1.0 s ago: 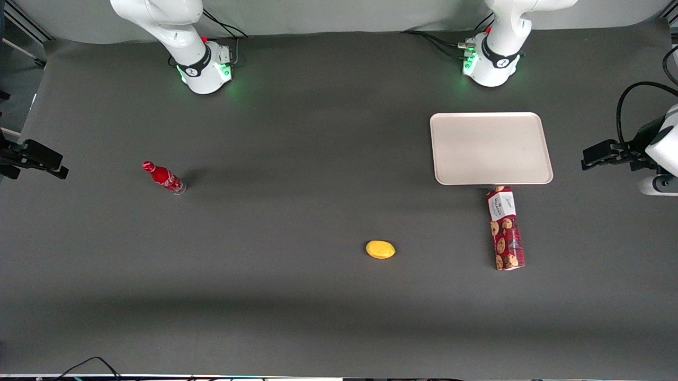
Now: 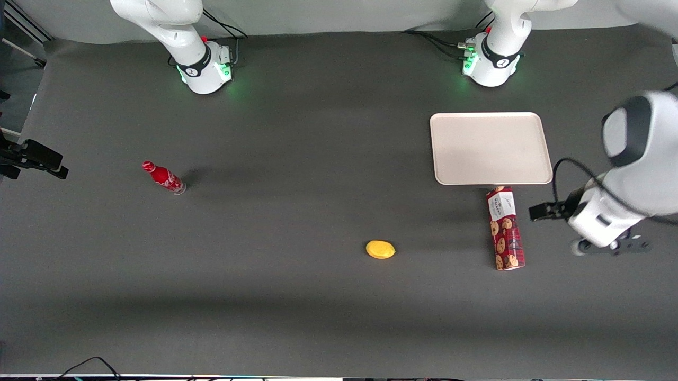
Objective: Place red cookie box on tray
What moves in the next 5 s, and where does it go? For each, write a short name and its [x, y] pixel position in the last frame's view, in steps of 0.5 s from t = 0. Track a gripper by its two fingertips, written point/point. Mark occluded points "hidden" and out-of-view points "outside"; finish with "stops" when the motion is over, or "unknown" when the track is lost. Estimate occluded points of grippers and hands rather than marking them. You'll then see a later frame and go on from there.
red cookie box: [505, 229] [505, 229] [505, 229] [507, 229] [531, 220] [556, 198] [554, 175] [552, 152] [548, 141] [542, 144] [540, 147]
right gripper: [530, 210]/[532, 217] [508, 217]/[510, 225] [491, 223]/[492, 230] [494, 223]/[495, 230] [522, 215]/[523, 222] [550, 194]/[551, 202] [547, 170]/[548, 178] [543, 146]/[544, 154] [539, 134]/[540, 142] [533, 136]/[534, 144] [541, 139]/[542, 148]

